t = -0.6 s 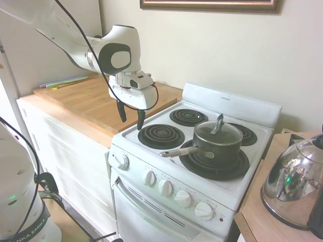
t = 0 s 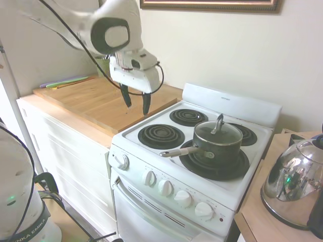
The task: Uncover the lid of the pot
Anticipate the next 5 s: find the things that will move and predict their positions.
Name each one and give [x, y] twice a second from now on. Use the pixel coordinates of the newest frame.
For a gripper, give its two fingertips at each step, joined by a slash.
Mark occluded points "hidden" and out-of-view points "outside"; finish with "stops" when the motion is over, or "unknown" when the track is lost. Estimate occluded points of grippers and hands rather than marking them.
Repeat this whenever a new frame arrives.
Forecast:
glass pot lid with metal handle: [218, 132] [218, 132] [218, 132] [218, 132] [218, 132] [218, 132] [217, 126] [213, 119] [174, 96] [147, 94] [137, 98]
robot gripper: [129, 107]/[145, 115] [153, 106]/[172, 115] [177, 105]/[199, 115] [198, 106]/[221, 116] [207, 115]/[221, 122] [215, 124]/[221, 126] [214, 118]/[220, 120] [211, 110]/[216, 112] [172, 89]/[176, 90] [147, 89]/[150, 90] [136, 93]/[140, 94]

